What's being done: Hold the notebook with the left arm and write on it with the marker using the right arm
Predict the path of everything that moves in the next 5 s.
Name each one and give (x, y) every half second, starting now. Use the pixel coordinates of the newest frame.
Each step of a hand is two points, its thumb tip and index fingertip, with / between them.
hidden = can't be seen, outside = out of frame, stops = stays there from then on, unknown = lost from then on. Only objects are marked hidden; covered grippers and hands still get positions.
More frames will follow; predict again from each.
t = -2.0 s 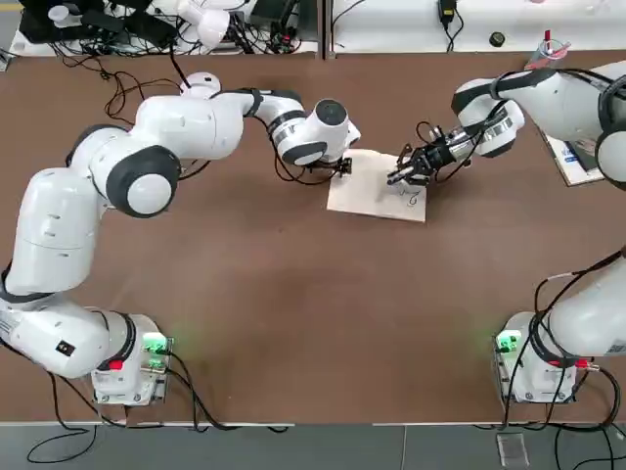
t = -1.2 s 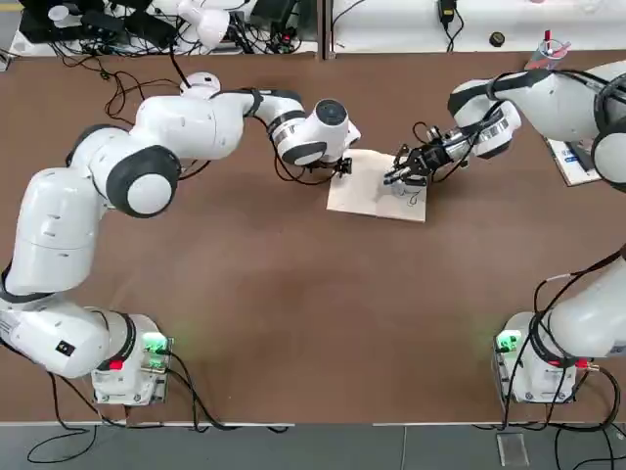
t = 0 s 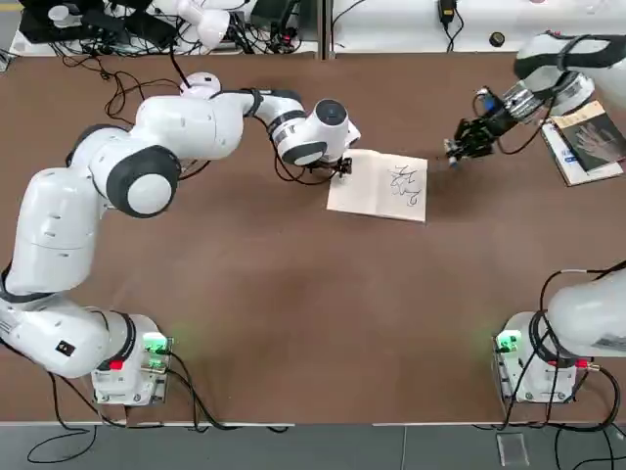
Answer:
blue and white marker: (451, 154) (484, 146) (506, 142) (513, 141) (516, 139) (509, 143) (500, 151) stops
left robot hand: (348, 164)/(341, 175) (349, 163)/(342, 173) (350, 158)/(343, 168) (351, 149)/(343, 159) (346, 130)/(337, 141) (323, 96)/(315, 109) (289, 72)/(287, 84) (257, 64)/(270, 75) (226, 57)/(253, 65) (196, 52)/(231, 58) (169, 48)/(206, 54)
right robot hand: (454, 148)/(448, 155) (489, 142)/(483, 150) (512, 138)/(506, 147) (518, 137)/(512, 146) (521, 135)/(515, 145) (520, 133)/(513, 144) (527, 124)/(513, 133) (540, 105)/(517, 109) (553, 86)/(520, 84) (570, 63)/(530, 58) (595, 42)/(550, 39)

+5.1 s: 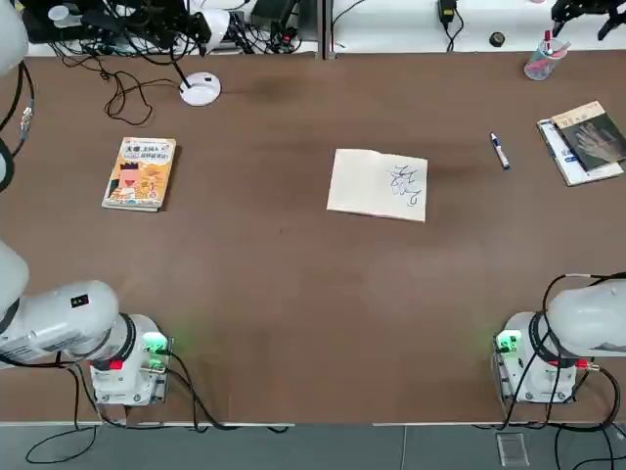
left robot hand: (164, 47)/(202, 53) (156, 45)/(194, 52) (134, 40)/(169, 46) (107, 40)/(141, 43) (79, 41)/(113, 41) (55, 41)/(88, 39) (43, 40)/(77, 38) (32, 38)/(67, 37) stops
right robot hand: (601, 38)/(555, 35) (624, 20)/(582, 25) (624, 6)/(592, 15) (624, 3)/(592, 14) (624, 4)/(590, 15) (624, 4)/(588, 16) stops

